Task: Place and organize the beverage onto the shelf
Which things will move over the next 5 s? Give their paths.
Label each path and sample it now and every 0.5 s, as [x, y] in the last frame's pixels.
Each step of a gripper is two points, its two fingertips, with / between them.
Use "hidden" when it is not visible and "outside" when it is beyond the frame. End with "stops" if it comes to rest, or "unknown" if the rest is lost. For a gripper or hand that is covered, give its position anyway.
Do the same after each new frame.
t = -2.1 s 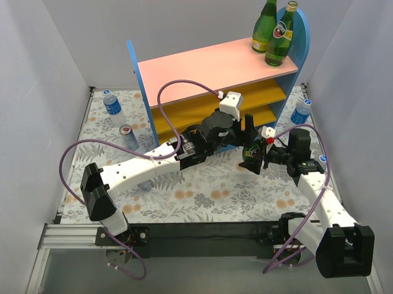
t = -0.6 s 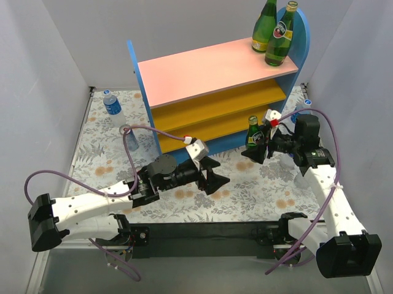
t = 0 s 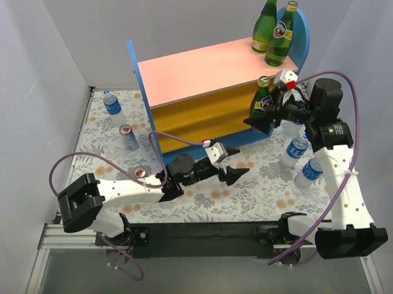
green Perrier bottle: [261, 106] [256, 80] [249, 56] [242, 47] [246, 44] [246, 44] [246, 45] [245, 46] [244, 41] [242, 36] [242, 34]
robot's left gripper: [240, 151]/[249, 168] [251, 136]/[263, 153] [249, 134]/[261, 150] [241, 138]/[253, 154] [232, 143]/[244, 157] [227, 145]/[239, 159] [226, 146]/[238, 160] [225, 148]/[237, 161] [223, 148]/[235, 162] stops
robot's right gripper: [243, 119]/[250, 103] [237, 94]/[245, 77] [230, 71]/[240, 57] [224, 58]/[237, 46] [225, 53]/[242, 40] [226, 53]/[245, 38] [231, 56]/[250, 41] [235, 59]/[252, 46] [234, 51]/[251, 39] [233, 46]/[250, 35] [233, 46]/[250, 34]

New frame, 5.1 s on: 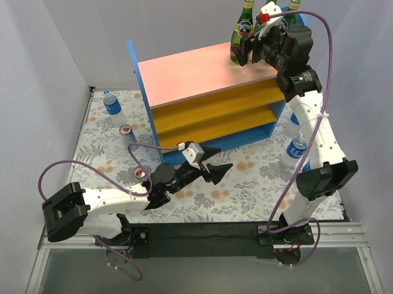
robot's left gripper: [220, 149]/[232, 163] [220, 149]/[232, 163] [220, 150]/[231, 164] [220, 154]/[230, 168] [219, 157]/[229, 171] [218, 156]/[228, 170] [218, 157]/[228, 170] [218, 156]/[228, 170] [219, 156]/[229, 170] [220, 157]/[230, 171] [210, 155]/[221, 173]
robot's right gripper: [232, 47]/[251, 34] [232, 50]/[253, 37] [238, 56]/[260, 42] [243, 63]/[252, 54] [218, 63]/[218, 63] [220, 53]/[220, 53] [229, 50]/[229, 50] [233, 48]/[233, 48] [235, 49]/[235, 49] [224, 64]/[231, 54] [266, 126]/[287, 102]

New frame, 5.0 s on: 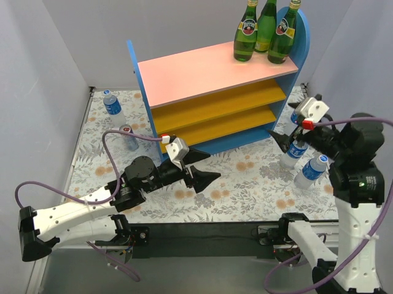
clear bottle with blue label: [295, 151] [295, 151] [295, 151] [295, 151] [294, 151] [283, 155] [262, 162] [254, 166] [246, 169] [241, 174] [234, 179]
robot's left gripper: [210, 155]/[221, 173] [199, 171]/[210, 188] [192, 173]/[203, 190] [185, 174]/[199, 187] [186, 173]/[200, 186] [196, 173]/[209, 188] [224, 166]/[235, 187] [238, 157]/[249, 179] [247, 161]/[256, 180] [249, 161]/[256, 175] [240, 168]/[247, 180]
robot's right gripper: [266, 126]/[287, 102] [285, 146]/[309, 137] [288, 142]/[311, 135] [292, 142]/[312, 137] [298, 139]/[310, 137] [296, 139]/[302, 136] [262, 152]/[265, 146] [247, 162]/[248, 155] [246, 161]/[247, 154] [246, 162]/[247, 155] [247, 165]/[252, 145]

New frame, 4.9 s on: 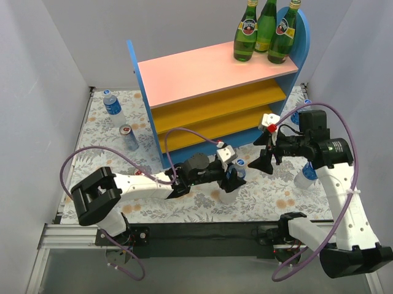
clear bottle with blue label: [234, 181] [237, 160] [242, 149] [245, 143] [248, 143] [251, 152] [258, 118] [240, 71] [209, 45] [205, 32] [211, 27]
robot's left gripper: [238, 168]/[246, 180] [236, 146]/[248, 155] [241, 135]/[255, 140] [241, 131]/[255, 134] [243, 130]/[257, 133] [231, 115]/[246, 121] [219, 153]/[228, 170] [210, 169]/[217, 186] [207, 170]/[215, 186] stops
robot's right gripper: [247, 165]/[253, 144] [244, 180]/[247, 159] [238, 157]/[246, 138] [235, 155]/[244, 138] [238, 152]/[243, 143] [243, 161]/[247, 150] [251, 134]/[256, 120] [234, 77]/[239, 63] [195, 58]/[204, 47] [195, 40]/[207, 33] [202, 33]/[216, 27]

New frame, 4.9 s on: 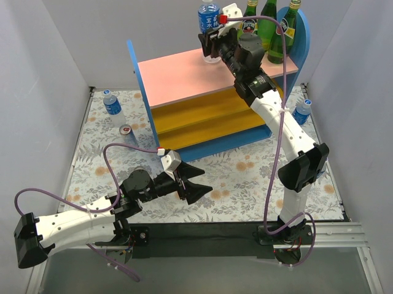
robot's left gripper: [205, 171]/[213, 187] [204, 171]/[212, 187] [204, 171]/[212, 186] [204, 171]/[212, 186] [204, 171]/[212, 186] [205, 173]/[212, 188] [205, 170]/[213, 187] [207, 174]/[215, 192] [209, 181]/[215, 198] [218, 183]/[223, 201] [220, 182]/[224, 200]
robot's right gripper: [200, 34]/[214, 28] [206, 32]/[219, 26] [202, 33]/[219, 26] [203, 26]/[225, 18] [205, 27]/[228, 18] [209, 33]/[235, 19] [238, 90]/[258, 60] [284, 129]/[309, 113] [301, 142]/[325, 134] [315, 157]/[334, 153] [313, 162]/[326, 160]

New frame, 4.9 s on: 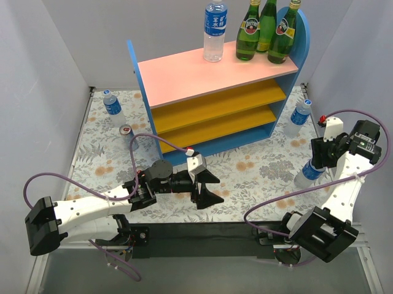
clear bottle with blue label: [311, 172] [307, 171] [250, 173] [240, 175] [237, 175] [229, 177] [228, 166] [235, 153] [237, 149] [243, 152] [246, 155]
robot's left gripper: [220, 182]/[224, 200] [221, 181]/[226, 200] [229, 170]/[234, 192] [237, 163]/[244, 183] [244, 166]/[249, 180] [232, 173]/[238, 185] [229, 153]/[240, 160] [234, 140]/[246, 144] [234, 136]/[247, 139] [233, 133]/[248, 138] [212, 121]/[226, 131]
robot's right gripper: [312, 163]/[327, 160] [308, 161]/[316, 157] [258, 167]/[260, 160] [238, 170]/[237, 162] [238, 170]/[238, 162] [241, 176]/[243, 153] [234, 181]/[235, 159] [227, 165]/[233, 147] [229, 159]/[232, 151] [233, 162]/[237, 151] [239, 169]/[243, 158]

